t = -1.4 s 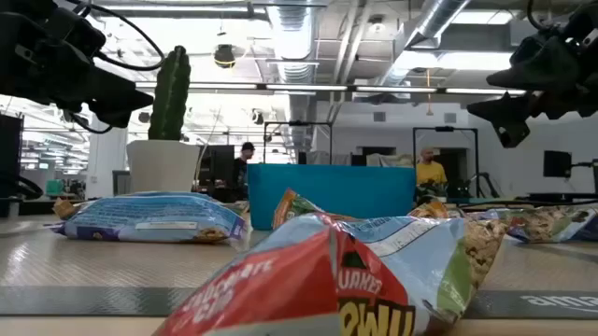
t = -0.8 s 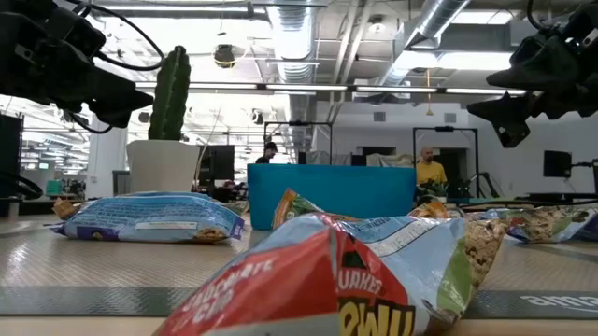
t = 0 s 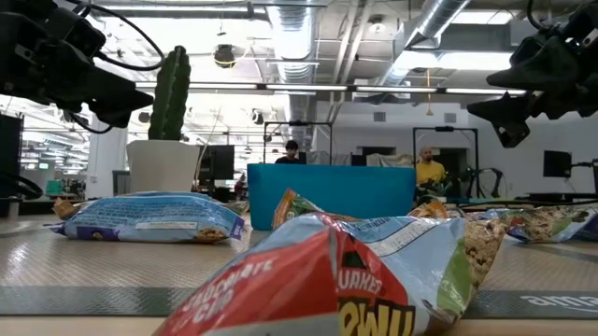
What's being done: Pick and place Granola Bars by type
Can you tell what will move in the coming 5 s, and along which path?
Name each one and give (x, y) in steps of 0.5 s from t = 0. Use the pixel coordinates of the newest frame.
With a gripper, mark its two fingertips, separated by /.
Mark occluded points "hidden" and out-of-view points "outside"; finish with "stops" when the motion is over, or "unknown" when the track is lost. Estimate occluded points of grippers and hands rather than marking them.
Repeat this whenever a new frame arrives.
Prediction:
robot's left gripper: (151, 100)/(135, 91) (148, 101)/(133, 86) (147, 109)/(144, 82) (156, 124)/(162, 106) (162, 156)/(173, 151) (150, 183)/(163, 185) (141, 198)/(156, 202) (141, 215)/(158, 221) (146, 218)/(153, 220) (163, 202)/(169, 203) (225, 119)/(231, 115)

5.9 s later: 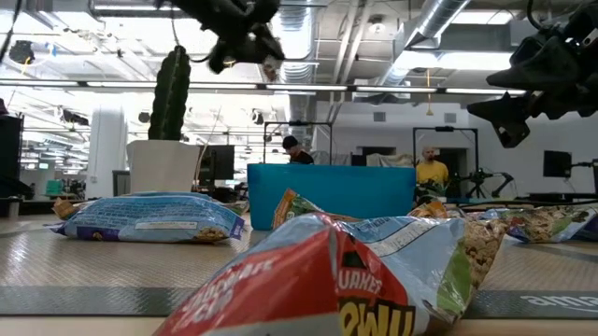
red and blue granola bar: (271, 67) (297, 102) (306, 142) (307, 145) hidden hidden hidden hidden hidden hidden hidden
robot's left gripper: (281, 62)/(286, 58) (313, 97)/(317, 96) (311, 143)/(314, 144) (312, 145)/(316, 145) (311, 138)/(318, 138) (314, 78)/(321, 75) (270, 68)/(278, 61) (189, 118)/(196, 110) (150, 147)/(158, 140) (155, 169)/(165, 163) (175, 172)/(184, 167)

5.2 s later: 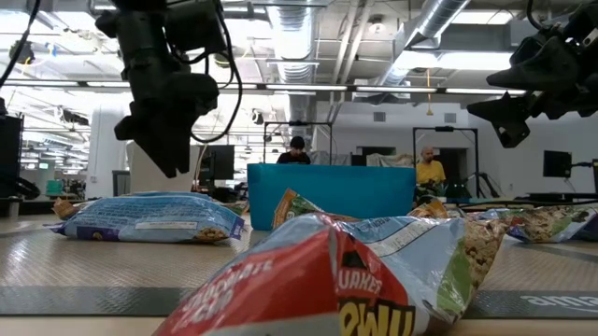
light blue and red granola bar: (168, 204) (168, 204) (169, 204) (171, 204) (174, 203) (199, 152) (224, 102) (252, 78) (293, 84) (305, 126) (307, 149)
robot's left gripper: (175, 177)/(185, 173) (177, 179)/(186, 175) (182, 194)/(190, 192) (181, 212)/(188, 212) (185, 212)/(186, 212) (201, 188)/(202, 188) (236, 103)/(236, 103) (257, 78)/(258, 78) (302, 83)/(303, 82) (314, 129)/(314, 129) (310, 151)/(311, 151)

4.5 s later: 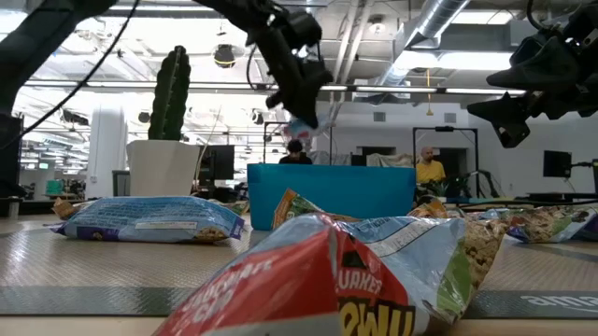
light blue and red granola bar: (305, 126) (307, 149) hidden hidden hidden hidden hidden hidden hidden hidden hidden
robot's left gripper: (314, 129)/(314, 129) (310, 151)/(311, 151) (307, 152)/(312, 153) (311, 121)/(316, 121) (275, 118)/(280, 116) (210, 110)/(212, 101) (145, 97)/(142, 83) (127, 89)/(124, 72) (212, 64)/(217, 32) (319, 115)/(375, 42) (329, 196)/(403, 148)

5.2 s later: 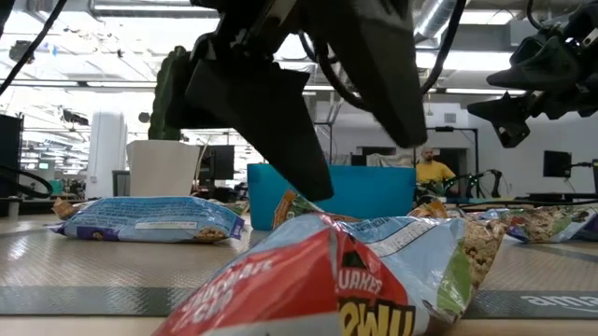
Quaker Chewy chocolate chip granola bar: (344, 280) (344, 280) (348, 279) (333, 275) (366, 238) (400, 200) hidden (324, 3) (315, 38) (312, 88) (316, 131)
robot's left gripper: (328, 194)/(404, 145) (290, 187)/(383, 109) (284, 307)/(414, 278) (297, 305)/(320, 301) (296, 305)/(322, 301) (402, 260)/(423, 253) outside outside (303, 43)/(306, 42) (308, 87)/(310, 87) (306, 141)/(307, 141)

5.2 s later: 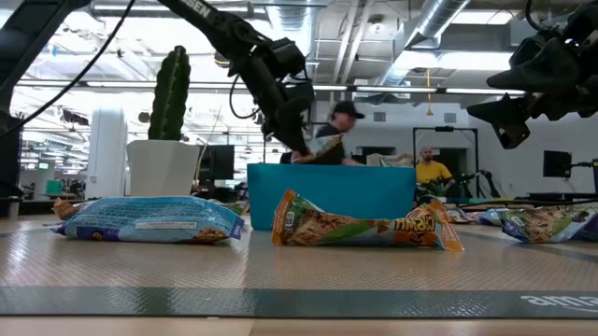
Quaker Chewy chocolate chip granola bar: (318, 148) (303, 163) hidden hidden hidden hidden hidden hidden hidden hidden hidden
robot's left gripper: (303, 154)/(304, 154) (297, 156)/(301, 156) (291, 144)/(296, 141) (227, 138)/(228, 130) (169, 111)/(160, 100) (153, 77)/(142, 64) (148, 61)/(135, 48) (148, 71)/(134, 63) stops
robot's right gripper: (486, 87)/(468, 112) (486, 87)/(468, 112) (486, 87)/(468, 112) (486, 87)/(468, 112) (486, 87)/(468, 112) (486, 87)/(468, 112) (486, 87)/(468, 112) (486, 87)/(468, 112) (486, 87)/(468, 112) (485, 78)/(468, 106) (460, 77)/(457, 109)

